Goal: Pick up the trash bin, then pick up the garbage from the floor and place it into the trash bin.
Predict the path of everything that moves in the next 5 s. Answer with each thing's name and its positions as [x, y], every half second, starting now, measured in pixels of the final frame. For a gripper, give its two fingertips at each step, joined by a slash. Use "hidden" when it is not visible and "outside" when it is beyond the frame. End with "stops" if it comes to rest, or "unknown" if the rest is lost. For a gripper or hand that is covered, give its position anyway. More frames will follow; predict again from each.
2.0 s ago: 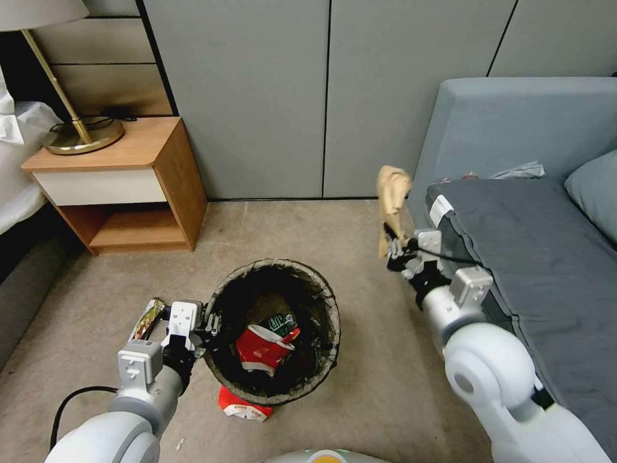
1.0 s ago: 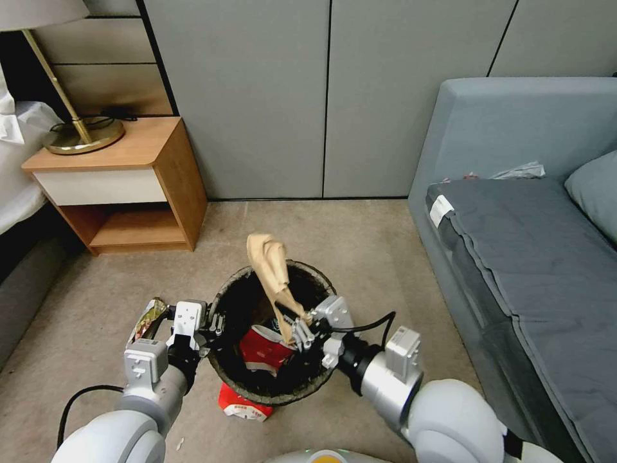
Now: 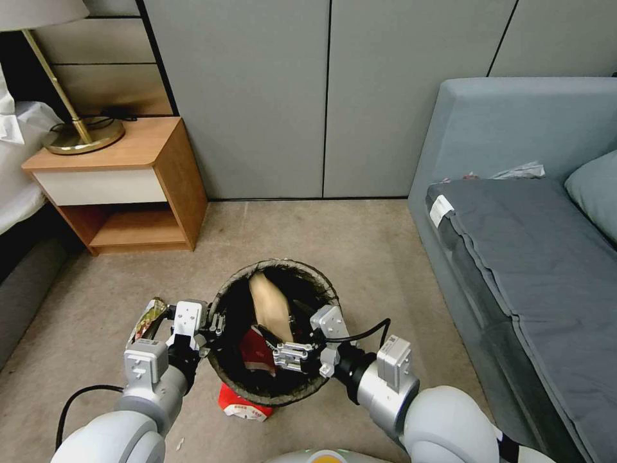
crumpled brown paper bag: [271, 313] [267, 329] [264, 345] [262, 349] stops
crushed red and white paper cup: [246, 396] [246, 396] [246, 396] [248, 396] [256, 394] [270, 390] [284, 388] [297, 386] [310, 385] [326, 384] [350, 385]
crumpled white tissue: hidden hidden hidden hidden [286, 278] [296, 278] [314, 279] [333, 281] [352, 284] [375, 287] [409, 298]
robot's right gripper: [297, 302]/[262, 328] [306, 293]/[263, 323] [372, 230]/[324, 247] [463, 243]/[408, 245] [483, 260]/[426, 258] [489, 261]/[432, 257] [491, 262]/[434, 258] [490, 264]/[434, 260] [492, 266]/[435, 261] [490, 268]/[434, 263] [486, 270]/[431, 266]

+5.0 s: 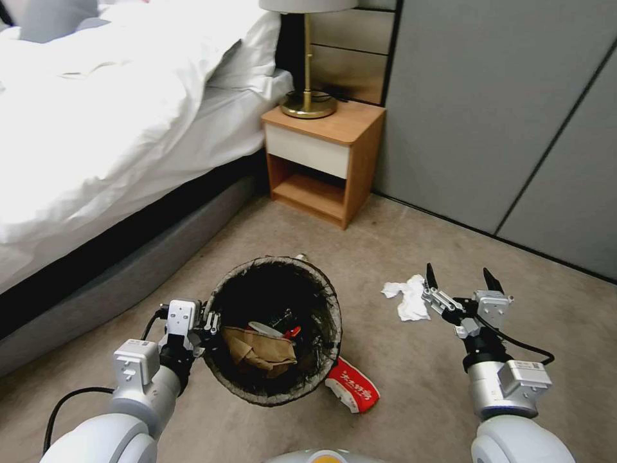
crushed red and white paper cup: [350, 385] [378, 390] [388, 395] [388, 395] [388, 395] [388, 395] [388, 395] [388, 395] [388, 395] [385, 395] [381, 395]
crumpled white tissue: [409, 298] [446, 313] [463, 322] stops
robot's right gripper: [486, 270]/[431, 266] [484, 271]/[429, 266] [485, 272]/[431, 266] [480, 280]/[427, 276] [447, 313]/[402, 325] [409, 348]/[377, 379] [396, 366]/[366, 387] [401, 372]/[370, 385] [399, 380]/[367, 391] [398, 391]/[366, 402] [389, 395]/[365, 402]

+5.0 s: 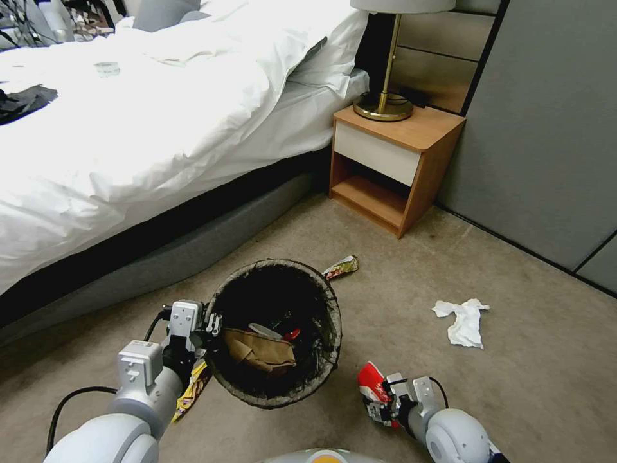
crushed red and white paper cup: [381, 395] [376, 396] [385, 340] [393, 284] [368, 238] [320, 246] [292, 285] [285, 325] [286, 336] [294, 317] [300, 302]
robot's right gripper: [389, 395]/[365, 402] [376, 398]/[370, 399] [380, 376]/[379, 376] [398, 295]/[398, 295] [379, 237]/[379, 237] [325, 241]/[325, 241] [292, 288]/[292, 288] [293, 305]/[282, 315] [312, 290]/[280, 318] [335, 262]/[294, 295] [353, 248]/[310, 275]

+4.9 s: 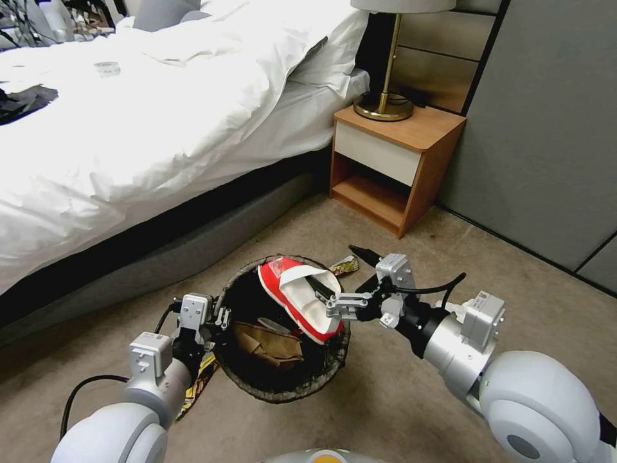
crushed red and white paper cup: [301, 298] [296, 317] [291, 332] [286, 347] [282, 348] [278, 348] [277, 348] [280, 348] [281, 349] stops
crumpled white tissue: [463, 322] [463, 322] [463, 322] [463, 322] hidden hidden [463, 322] [458, 320] [437, 311] [415, 301] [395, 292]
robot's right gripper: [349, 249]/[307, 278] [343, 271]/[303, 294] [338, 299]/[297, 308] [340, 296]/[298, 303] [373, 249]/[329, 262] [457, 217]/[404, 224] [537, 243]/[470, 242] [557, 268]/[487, 263] [568, 281]/[497, 273] stops

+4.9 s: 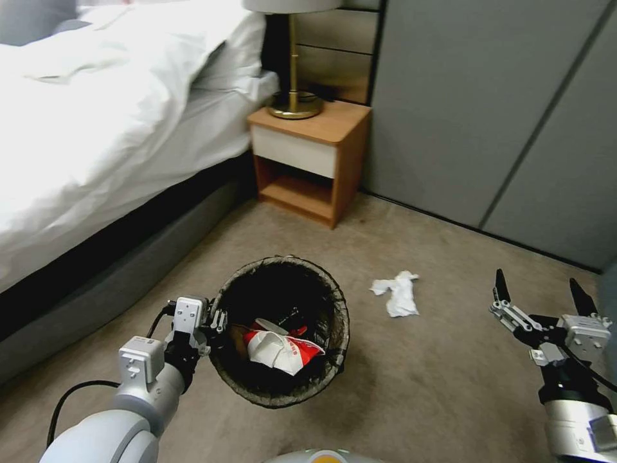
crumpled white tissue: [398, 293] [384, 289] [384, 292] [386, 301] [387, 310] [389, 320] [392, 328] stops
robot's right gripper: [573, 282]/[501, 272] [557, 284]/[489, 275] [550, 286]/[483, 279] [544, 288]/[479, 281] [534, 287]/[471, 281] [522, 285]/[461, 280] [517, 285]/[457, 280] [474, 303]/[426, 300] [429, 308]/[390, 303] [414, 319]/[379, 314] [418, 326]/[384, 320]

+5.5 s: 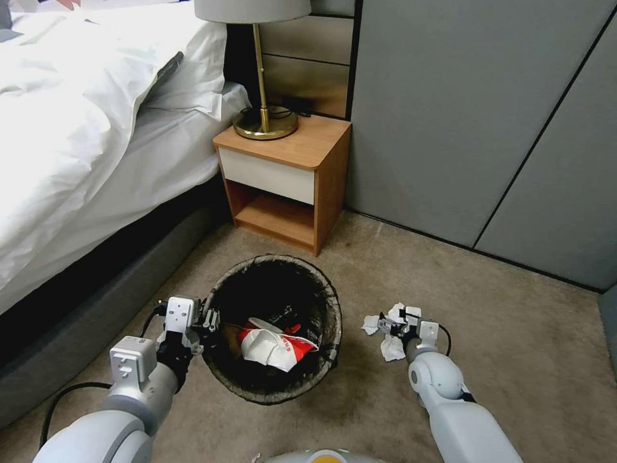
crumpled white tissue: [391, 332] [390, 332] [390, 331] [390, 330] [395, 324] [405, 288] [390, 238] [354, 237] [316, 268] [290, 293] [284, 304]
robot's right gripper: [415, 318]/[382, 313] [412, 320]/[379, 315] [408, 324]/[383, 320] [397, 324]/[390, 323] [396, 324]/[396, 324] [413, 288]/[412, 288] [405, 221]/[404, 221] [348, 218]/[348, 218] [304, 264]/[304, 264] [288, 294]/[288, 294] [296, 303]/[281, 315]

